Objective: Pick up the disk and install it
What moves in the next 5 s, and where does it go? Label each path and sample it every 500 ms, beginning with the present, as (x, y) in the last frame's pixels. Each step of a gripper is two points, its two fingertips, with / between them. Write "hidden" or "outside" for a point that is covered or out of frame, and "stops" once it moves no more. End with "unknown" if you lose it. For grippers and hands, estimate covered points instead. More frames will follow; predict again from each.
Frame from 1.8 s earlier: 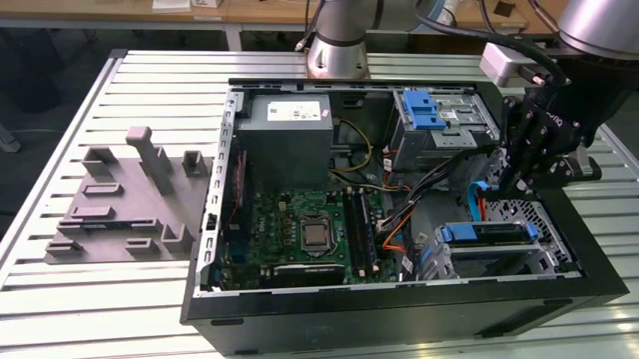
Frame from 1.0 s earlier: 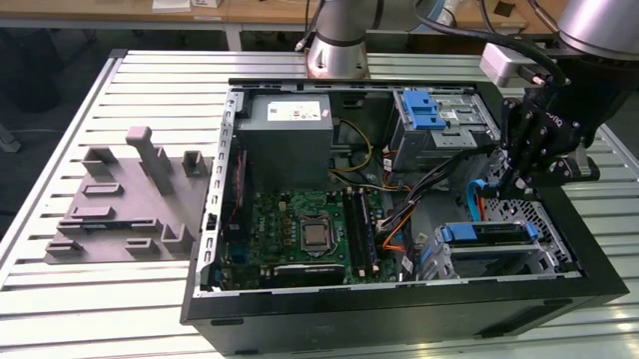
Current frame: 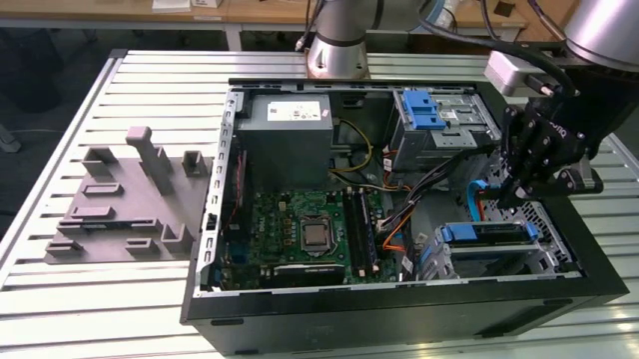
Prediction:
black SATA power connector: (512, 203) (513, 208) (511, 211) (509, 214) (509, 218) (510, 220) (511, 222) stops
gripper: (509, 195)/(512, 199) (511, 202)/(514, 206) (507, 203)/(509, 207) (506, 208)/(508, 213) (506, 210)/(509, 215) (509, 211)/(511, 215) (508, 213)/(510, 218) stops

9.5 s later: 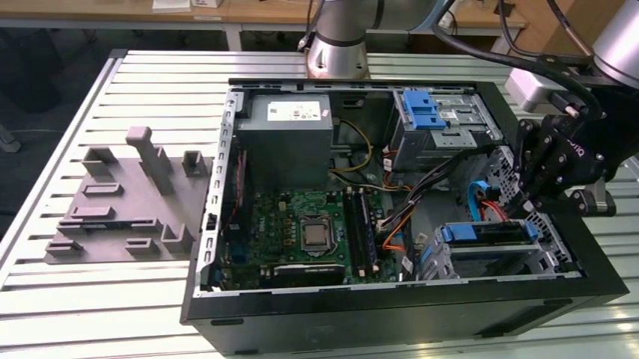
gripper: (519, 211)/(519, 211) (519, 211)/(519, 211) (518, 211)/(518, 211) (520, 209)/(521, 209) (523, 206)/(523, 206) (522, 205)/(522, 206) (519, 205)/(520, 206) (523, 201)/(523, 201) (520, 200)/(520, 200) (514, 200)/(514, 200) (511, 198)/(512, 198)

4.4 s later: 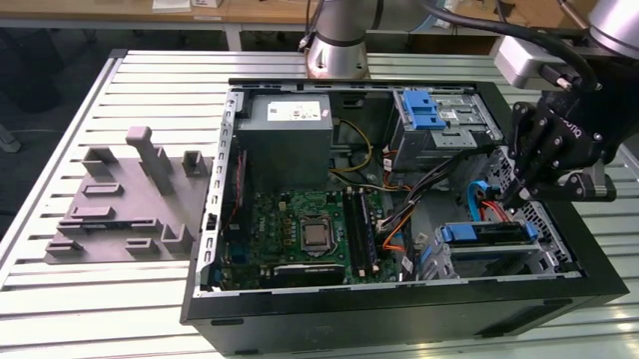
gripper: (515, 200)/(515, 201) (512, 198)/(512, 199) (508, 196)/(508, 197) (503, 194)/(503, 194) (500, 187)/(500, 188) (498, 183)/(498, 184) (498, 183)/(498, 184) (495, 180)/(498, 184) (493, 177)/(498, 187) (491, 180)/(497, 190) (491, 185)/(496, 195)

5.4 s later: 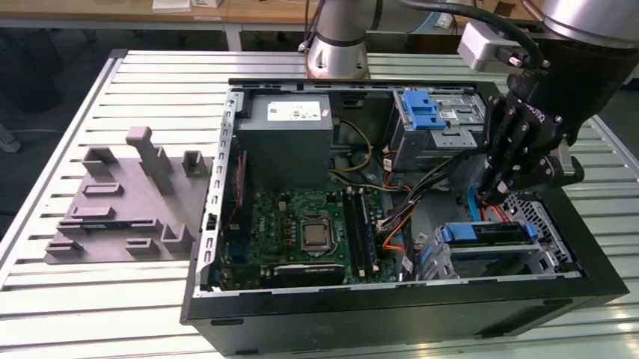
blue SATA data cable connector: (487, 199) (486, 201) (486, 202) (485, 202) (483, 201) (484, 205) (485, 210) (486, 213) (486, 217) (486, 221) (487, 222)
gripper: (490, 188)/(496, 198) (489, 191)/(495, 201) (488, 194)/(493, 203) (488, 197)/(491, 201) (485, 195)/(487, 199) (486, 199)/(488, 203) (488, 205)/(490, 209) (488, 206)/(490, 210) (487, 212)/(489, 216) stops

